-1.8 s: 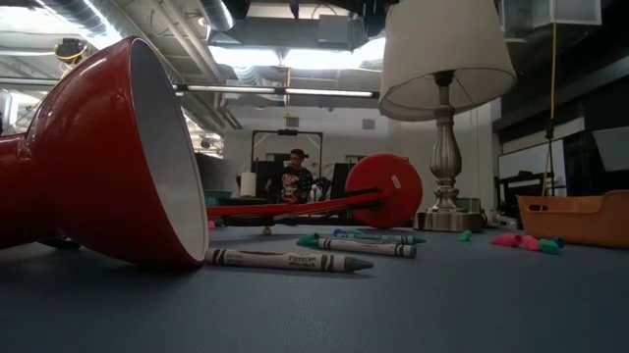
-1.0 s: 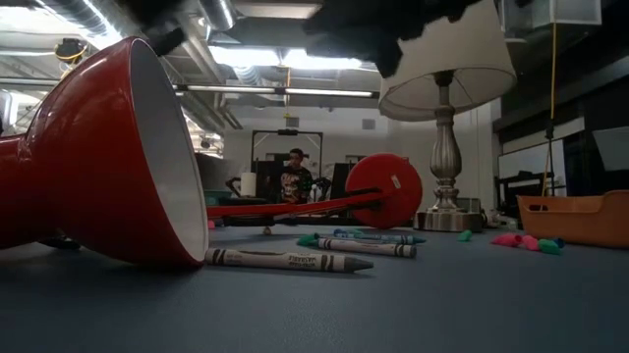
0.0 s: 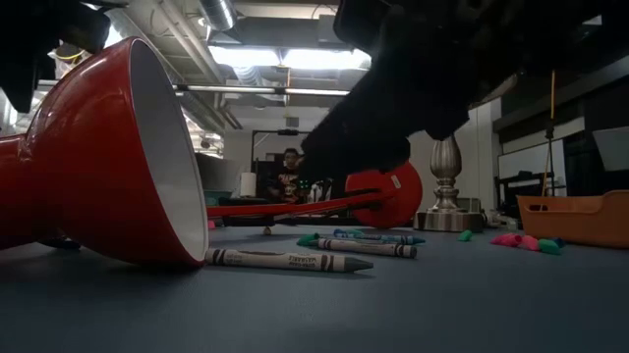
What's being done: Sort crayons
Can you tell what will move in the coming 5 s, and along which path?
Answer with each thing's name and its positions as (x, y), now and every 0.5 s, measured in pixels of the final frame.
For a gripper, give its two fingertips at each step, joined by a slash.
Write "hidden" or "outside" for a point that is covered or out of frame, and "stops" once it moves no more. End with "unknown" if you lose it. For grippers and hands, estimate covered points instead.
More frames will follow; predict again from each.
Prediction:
gray crayon with white wrapper: (290, 261) (290, 261) (290, 261) (290, 261) (287, 259) (326, 225) hidden hidden hidden hidden hidden
robot's left gripper: (22, 113)/(20, 109) (29, 112)/(27, 105) (42, 111)/(40, 104) (85, 106)/(85, 99) (100, 99)/(100, 91) (124, 91)/(124, 82) (167, 49)/(162, 38) outside outside outside outside
robot's right gripper: (307, 151)/(302, 173) (311, 196)/(307, 207) (323, 272)/(318, 265) (329, 280)/(324, 272) (330, 279)/(329, 278) (362, 250)/(361, 249) (334, 77)/(335, 78) outside outside stops

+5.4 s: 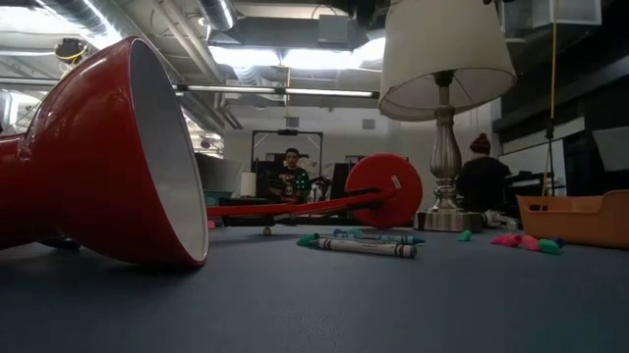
red desk lamp: (162, 169) (162, 169) (162, 169) (162, 169) (162, 169) (162, 169) (162, 169) (162, 169) (164, 168) (175, 167) (180, 166)
robot's left gripper: outside (268, 16)/(267, 15) (227, 110)/(227, 110) (193, 143)/(193, 143) (204, 172)/(204, 172) (224, 171)/(227, 171) (256, 167)/(254, 165) (253, 202)/(250, 202) (258, 221)/(256, 222) (299, 212)/(299, 213) (275, 226)/(275, 228)
robot's right gripper: outside (301, 44)/(305, 53) (313, 69)/(317, 79) (313, 70)/(316, 79) (314, 73)/(318, 84) (320, 84)/(324, 94) (323, 88)/(326, 98) (317, 128)/(324, 134) (312, 154)/(320, 157) stops

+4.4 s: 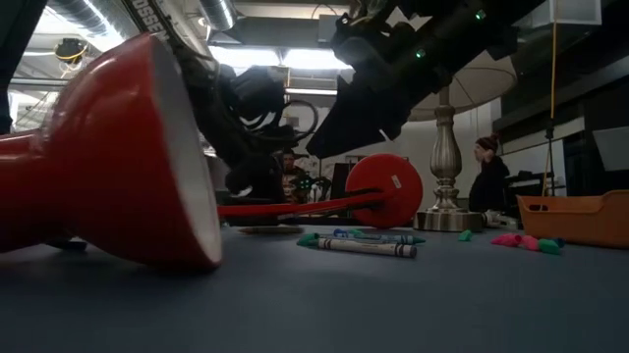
yellow crayon: (271, 229) (273, 230) (274, 230) (273, 230) (272, 230) (271, 230) (269, 230) (286, 229) (319, 211) (382, 150) hidden
robot's left gripper: (295, 216)/(294, 217) (279, 226)/(279, 228) (259, 208)/(259, 209) (235, 217)/(232, 217) stops
robot's right gripper: (310, 151)/(318, 155) (311, 152)/(319, 156) (316, 193)/(325, 194) (318, 220)/(326, 217) (297, 232)/(305, 229) (294, 235)/(299, 232) (297, 237)/(298, 236) (309, 237)/(309, 236) (352, 216)/(352, 216) (405, 143)/(404, 145) outside

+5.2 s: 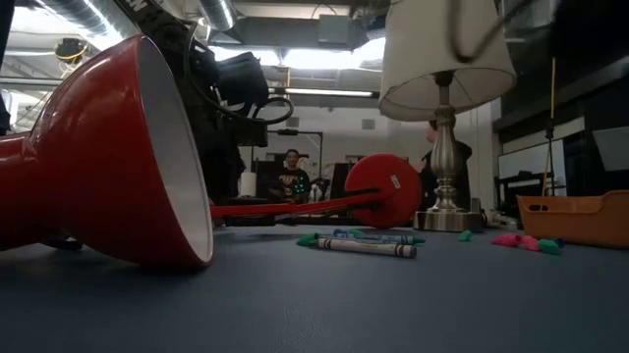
teal crayon: (382, 238) (382, 238) (382, 238) (382, 238) (382, 238) (382, 238) (382, 238) (382, 238) (380, 237) (334, 199) hidden
robot's left gripper: (238, 216)/(236, 216) (239, 206)/(237, 206) (248, 132)/(246, 129) (237, 89)/(230, 82) (240, 64)/(232, 55) (243, 65)/(235, 56) (251, 56)/(243, 46) (250, 56)/(243, 47) (252, 58)/(244, 49) (227, 69)/(219, 61) (199, 54)/(191, 46)
robot's right gripper: outside outside outside outside outside (404, 102)/(401, 110) (383, 218)/(385, 215) (397, 242)/(397, 240) (401, 246)/(401, 245) (362, 204)/(362, 204) (259, 57)/(260, 58)

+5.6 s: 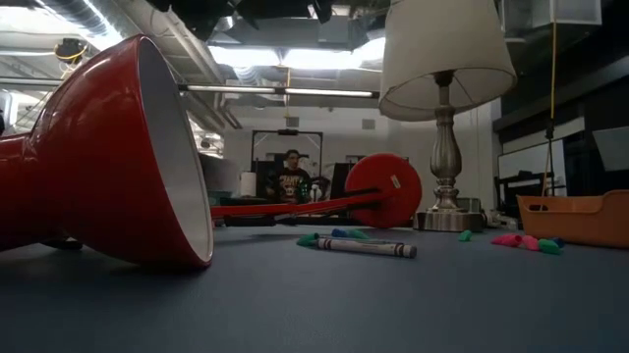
robot's left gripper: (235, 10)/(228, 0) (240, 17)/(234, 9) (239, 15)/(234, 9) (237, 12)/(236, 11) (237, 12)/(236, 11) (181, 101)/(181, 101) (133, 147)/(133, 147) (123, 150)/(125, 151) stops
robot's right gripper: (243, 13)/(245, 15) (245, 19)/(247, 20) (246, 20)/(247, 21) (246, 20)/(248, 21) (246, 22)/(250, 27) (296, 88)/(301, 95) (303, 110)/(308, 117) (317, 135)/(320, 144) (341, 159)/(345, 166) (382, 206)/(382, 209) (398, 239)/(397, 236)

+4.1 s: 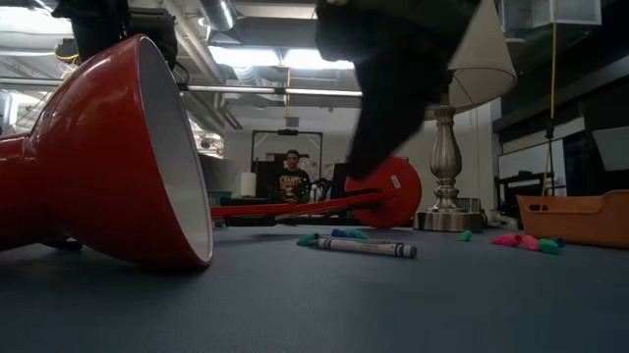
robot's left gripper: (121, 149)/(126, 153) (121, 149)/(126, 153) (121, 149)/(126, 153) (121, 149)/(126, 153) (126, 152)/(130, 155) (161, 149)/(165, 146) (194, 127)/(195, 119) (199, 116)/(196, 108) (222, 78)/(215, 69) (240, 33)/(230, 22) (242, 27)/(233, 16)
robot's right gripper: (352, 171)/(356, 177) (389, 215)/(388, 215) (403, 246)/(401, 243) (406, 256)/(404, 252) (407, 257)/(405, 253) (407, 255)/(407, 255) (396, 247)/(397, 247) (309, 165)/(311, 165) (247, 71)/(249, 73) (240, 51)/(242, 52) (240, 51)/(242, 52)

